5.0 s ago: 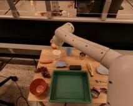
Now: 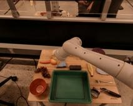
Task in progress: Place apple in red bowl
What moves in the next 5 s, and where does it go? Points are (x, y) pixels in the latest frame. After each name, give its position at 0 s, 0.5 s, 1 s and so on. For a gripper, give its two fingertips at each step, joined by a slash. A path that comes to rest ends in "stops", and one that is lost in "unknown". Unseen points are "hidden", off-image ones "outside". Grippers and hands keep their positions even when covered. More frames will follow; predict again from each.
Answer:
red-yellow apple: (54, 61) (51, 64) (49, 66) (46, 68) (44, 71) (41, 73) (38, 75) (37, 77) (36, 79) (34, 81) (33, 83)
robot's right gripper: (54, 61)/(53, 60) (50, 64)/(49, 63) (47, 68)/(46, 67) (44, 71)/(43, 71) (44, 73)/(43, 72) (44, 72)/(43, 71) (38, 74)/(37, 73) (34, 79)/(33, 78) (32, 80)/(31, 79) (31, 82)/(30, 81) (32, 83)/(31, 82)

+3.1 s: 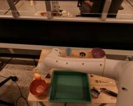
red-yellow apple: (38, 76) (37, 78) (35, 80) (34, 82) (33, 83) (35, 83) (37, 82) (38, 81) (39, 81) (39, 80) (37, 81)
robot's right gripper: (37, 75)/(36, 74) (34, 79)/(33, 78) (32, 80)/(31, 79) (31, 82)/(30, 81) (32, 83)/(31, 82) (34, 82)/(33, 81) (36, 81)/(35, 80) (37, 81)/(36, 79) (39, 81)/(37, 79) (40, 82)/(36, 77) (38, 81)/(34, 77)

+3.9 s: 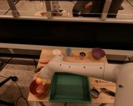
red-yellow apple: (39, 81) (39, 81) (38, 81) (35, 81) (32, 83) (32, 84) (33, 84) (35, 83) (36, 83) (40, 87) (38, 88)
robot's right gripper: (39, 81)/(37, 79) (40, 82)/(37, 77) (39, 81)/(35, 76) (35, 79)/(34, 79) (31, 82)/(30, 81) (31, 83)/(30, 82) (33, 84)/(31, 81) (38, 88)/(29, 77) (40, 88)/(29, 75) (39, 88)/(29, 75) (38, 84)/(33, 77)

